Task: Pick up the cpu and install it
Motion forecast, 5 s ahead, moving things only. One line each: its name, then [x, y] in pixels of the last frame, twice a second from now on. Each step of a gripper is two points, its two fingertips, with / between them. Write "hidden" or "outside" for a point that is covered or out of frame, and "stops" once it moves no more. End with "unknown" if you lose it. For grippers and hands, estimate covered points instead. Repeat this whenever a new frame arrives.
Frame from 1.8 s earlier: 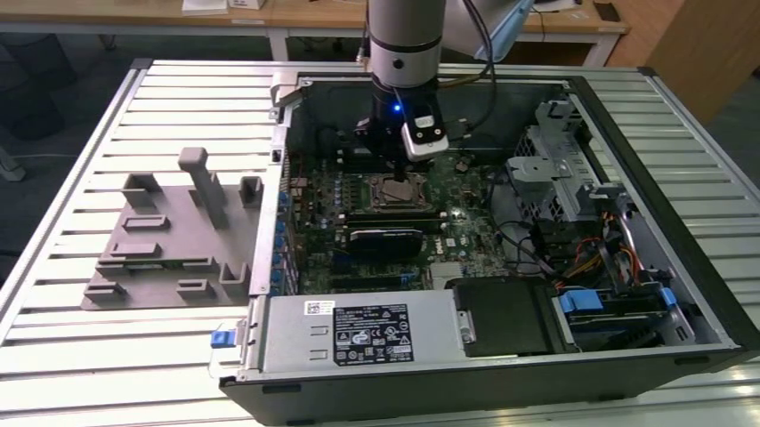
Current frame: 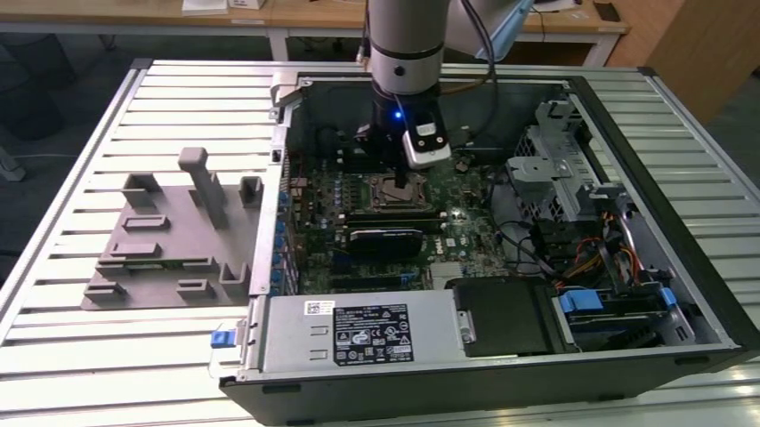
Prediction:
gripper: [400, 189]/[400, 189] [401, 194]/[401, 193] [402, 198]/[401, 197] [402, 201]/[402, 201] [402, 203]/[402, 203] [400, 204]/[400, 204] [394, 207]/[394, 207] [391, 210]/[391, 210] [387, 209]/[387, 209] stops

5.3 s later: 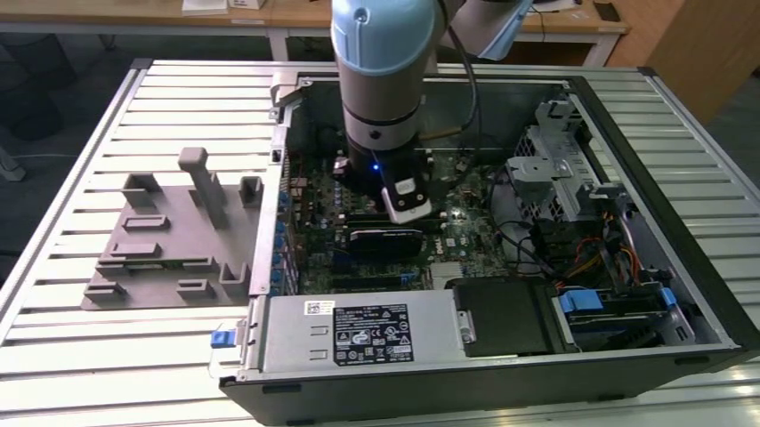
gripper: [381, 211]/[381, 211] [379, 212]/[379, 212] [375, 212]/[375, 212] [374, 210]/[374, 210] [374, 210]/[374, 210] [374, 208]/[374, 208] [375, 201]/[374, 201] [376, 192]/[376, 192] [377, 188]/[377, 188] [383, 189]/[383, 189] [390, 193]/[390, 193]

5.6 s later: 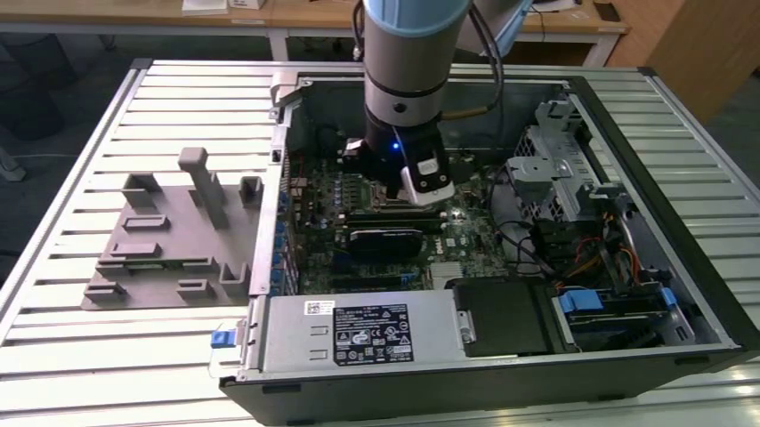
gripper: [392, 199]/[392, 199] [391, 203]/[390, 203] [386, 207]/[385, 207] [379, 211]/[379, 211] [379, 212]/[378, 212] [377, 212]/[376, 211] [374, 213]/[374, 213] stops

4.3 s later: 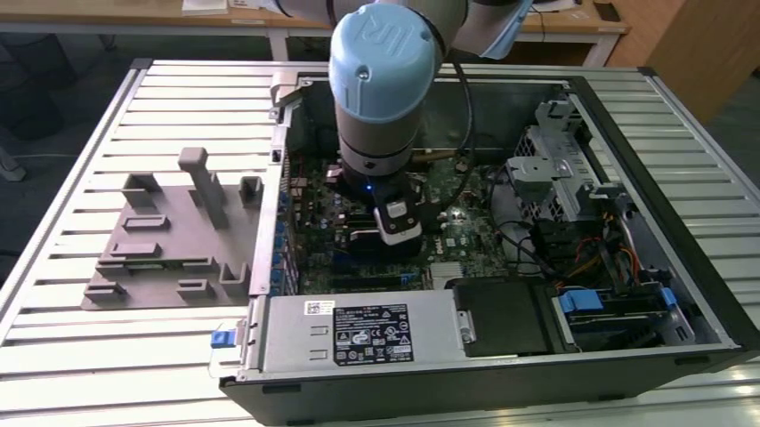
gripper: [372, 212]/[372, 212] [371, 211]/[370, 211] [368, 212]/[368, 212] [367, 212]/[366, 212] [367, 207]/[366, 207] [367, 200]/[367, 200] [367, 196]/[367, 196] [367, 197]/[367, 197] [368, 202]/[367, 202] [370, 206]/[369, 206] [375, 206]/[375, 206]

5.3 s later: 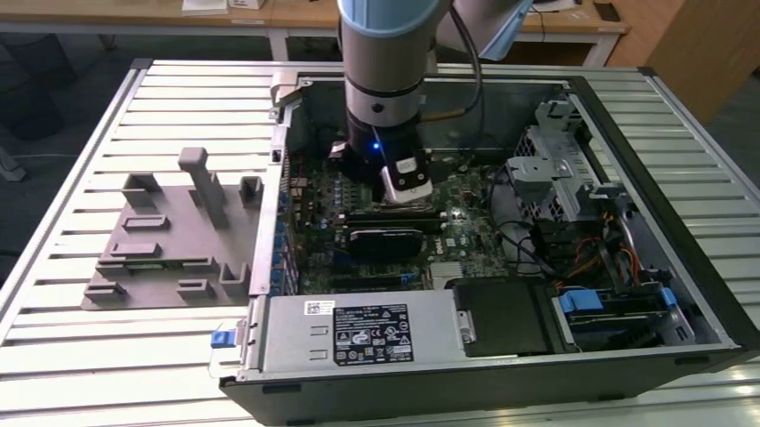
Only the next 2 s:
gripper: [379, 201]/[378, 201] [384, 195]/[384, 195] [394, 192]/[393, 192] [400, 191]/[399, 191] [400, 189]/[400, 189]

